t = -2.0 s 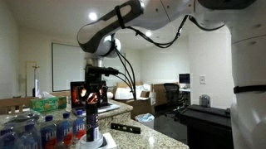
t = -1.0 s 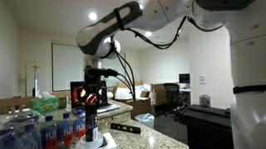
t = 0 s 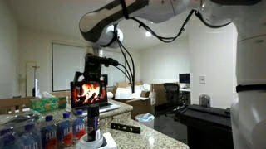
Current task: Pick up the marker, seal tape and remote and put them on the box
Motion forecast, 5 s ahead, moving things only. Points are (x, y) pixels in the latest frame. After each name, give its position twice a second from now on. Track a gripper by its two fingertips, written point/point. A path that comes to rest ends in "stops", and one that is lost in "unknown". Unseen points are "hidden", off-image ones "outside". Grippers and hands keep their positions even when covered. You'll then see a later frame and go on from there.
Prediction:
gripper: (100, 94)/(82, 95) (127, 80)/(113, 78) (143, 95)/(132, 97) (136, 107)/(128, 110) (130, 111)/(126, 115) (129, 116)/(129, 120) (128, 122)/(128, 127) (131, 124)/(128, 128) (129, 120)/(125, 125) (122, 123)/(119, 128) (125, 127)/(123, 132)

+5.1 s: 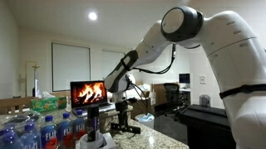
gripper: (127, 127)/(124, 132) (132, 129)/(129, 133) (128, 116)/(123, 119) (125, 121)/(121, 124) (128, 129)/(123, 132) (129, 125)/(123, 127) (128, 121)/(121, 122) (127, 123)/(120, 124) (127, 124)/(120, 125) (127, 125)/(120, 126) (127, 126)/(120, 128)

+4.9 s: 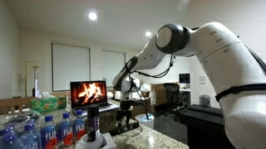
gripper: (127, 125)/(120, 127) (126, 126)/(119, 128) (129, 122)/(124, 125) (130, 122)/(125, 125) (130, 128)/(124, 132) (127, 129)/(122, 132) (128, 119)/(122, 121) (127, 123)/(121, 125) (128, 126)/(124, 126) (133, 129)/(129, 129) (132, 130)/(128, 131)

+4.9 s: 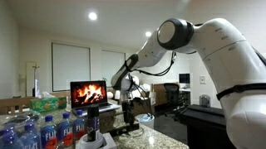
gripper: (133, 130)/(129, 131) (125, 125)/(119, 126) (120, 119)/(110, 121) (125, 121)/(115, 125) (129, 114)/(123, 118) (133, 112)/(132, 116) (134, 111)/(138, 113) (125, 118)/(132, 120) (124, 108)/(129, 112) (123, 115)/(129, 119) (120, 125)/(127, 128)

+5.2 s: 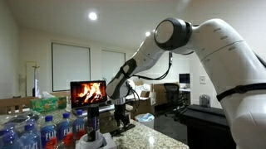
black spirit level: (122, 131) (122, 131) (122, 131) (123, 129) (128, 109) (124, 93) (106, 87) (85, 97) (88, 98) (90, 99) (92, 104)
gripper: (119, 126)/(126, 130) (119, 130)/(124, 134) (119, 131)/(122, 133) (119, 130)/(122, 132) (126, 109)/(127, 111) (129, 89)/(129, 91) (104, 85)/(102, 87) (85, 99)/(80, 101) (89, 98)/(83, 100) (91, 99)/(86, 100) (92, 104)/(86, 106)

